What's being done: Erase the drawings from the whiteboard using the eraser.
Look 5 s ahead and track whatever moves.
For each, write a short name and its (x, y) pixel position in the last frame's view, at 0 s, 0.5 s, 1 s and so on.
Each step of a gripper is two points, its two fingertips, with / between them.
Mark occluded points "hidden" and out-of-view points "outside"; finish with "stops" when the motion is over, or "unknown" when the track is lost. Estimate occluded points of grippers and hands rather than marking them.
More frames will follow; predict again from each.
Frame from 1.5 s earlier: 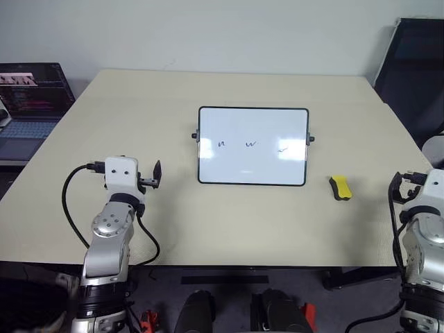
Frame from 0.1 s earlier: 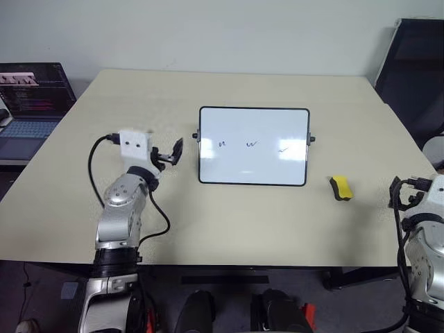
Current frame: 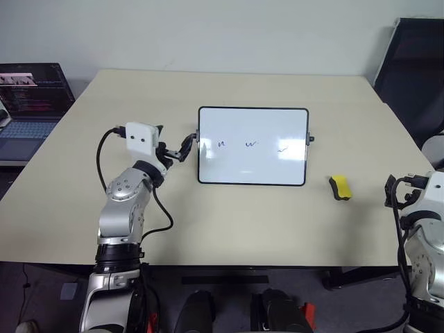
yellow and black eraser: (340, 188) (340, 188) (340, 188) (340, 188) (340, 188) (340, 188) (343, 187) (345, 182) (331, 137) (296, 128) (295, 134)
left gripper: (162, 126)/(194, 134) (207, 149)/(230, 166) (253, 172)/(266, 198) (259, 180)/(271, 207) (259, 174)/(271, 203) (257, 167)/(271, 196) (255, 163)/(268, 190) (255, 160)/(269, 187) (232, 151)/(253, 171) (237, 155)/(257, 177) (238, 153)/(257, 176)
right gripper: (391, 175)/(425, 176) (363, 177)/(396, 176) (335, 179)/(368, 175) (325, 182)/(357, 177) (325, 184)/(357, 178) (328, 182)/(356, 178) (333, 179)/(351, 178) (334, 174)/(352, 174) (320, 132)/(339, 130) (285, 124)/(304, 123) (284, 131)/(302, 129)

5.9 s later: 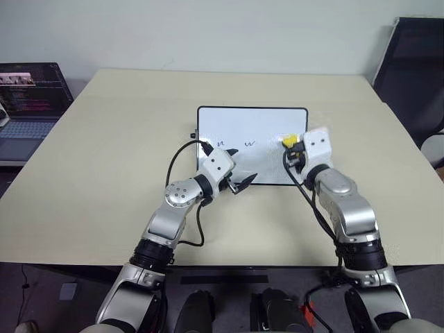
yellow and black eraser: (292, 145) (289, 148) (293, 160) (280, 153) (260, 152) (259, 153) (266, 153) (273, 154) (273, 154) (273, 154) (257, 131)
left gripper: (239, 150)/(258, 173) (238, 150)/(258, 174) (237, 151)/(257, 175) (232, 153)/(253, 175) (223, 153)/(244, 173) stops
right gripper: (282, 142)/(300, 139) (279, 146)/(296, 142) (284, 158)/(300, 154) (270, 155)/(285, 146) (251, 155)/(263, 145) (250, 155)/(262, 146) (257, 156)/(269, 146) (264, 157)/(275, 147) (264, 157)/(275, 147) (264, 157)/(275, 147) (249, 135)/(260, 124)

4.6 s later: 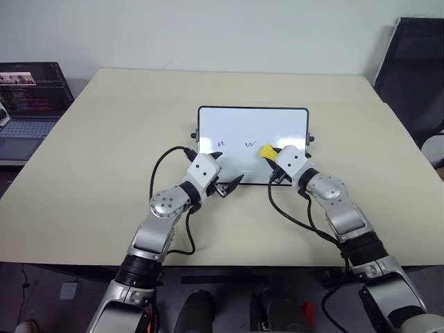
yellow and black eraser: (273, 154) (253, 126) (259, 127) (255, 161) (265, 137) (261, 145) (259, 161) (260, 163) (261, 165) (257, 158) (240, 132)
left gripper: (223, 153)/(244, 174) (223, 151)/(245, 172) (221, 153)/(243, 175) (221, 152)/(242, 174) (221, 151)/(243, 172) (218, 152)/(241, 173) (216, 153)/(238, 173) (213, 155)/(236, 175) (210, 155)/(233, 175) (208, 154)/(232, 174) (200, 151)/(225, 169)
right gripper: (264, 157)/(275, 147) (246, 129)/(257, 119) (252, 130)/(263, 121) (248, 165)/(257, 154) (258, 140)/(268, 130) (254, 149)/(264, 138) (251, 164)/(261, 154) (250, 165)/(263, 157) (249, 166)/(264, 160) (245, 159)/(260, 152) (231, 136)/(244, 127)

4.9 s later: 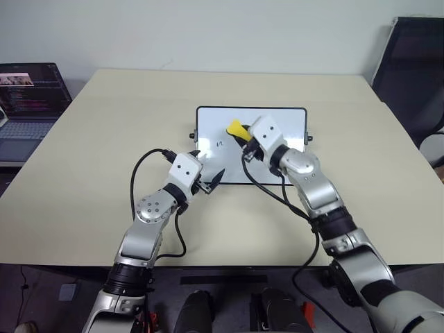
yellow and black eraser: (239, 130) (240, 139) (241, 148) (246, 144) (274, 148) (301, 153) (334, 158) (357, 183) (350, 185) (344, 184) (344, 183)
left gripper: (201, 151)/(225, 169) (197, 151)/(222, 169) (194, 152)/(219, 169) (191, 152)/(216, 169) (208, 153)/(232, 172) (225, 153)/(247, 175) (248, 157)/(267, 182) (277, 173)/(289, 203) (276, 173)/(288, 204) stops
right gripper: (230, 134)/(243, 125) (232, 143)/(244, 133) (233, 152)/(245, 141) (239, 148)/(250, 137) (265, 150)/(278, 141) (291, 152)/(307, 146) (323, 155)/(341, 151) (346, 180)/(364, 176) (339, 179)/(357, 176) (333, 176)/(351, 175) (333, 174)/(351, 174)

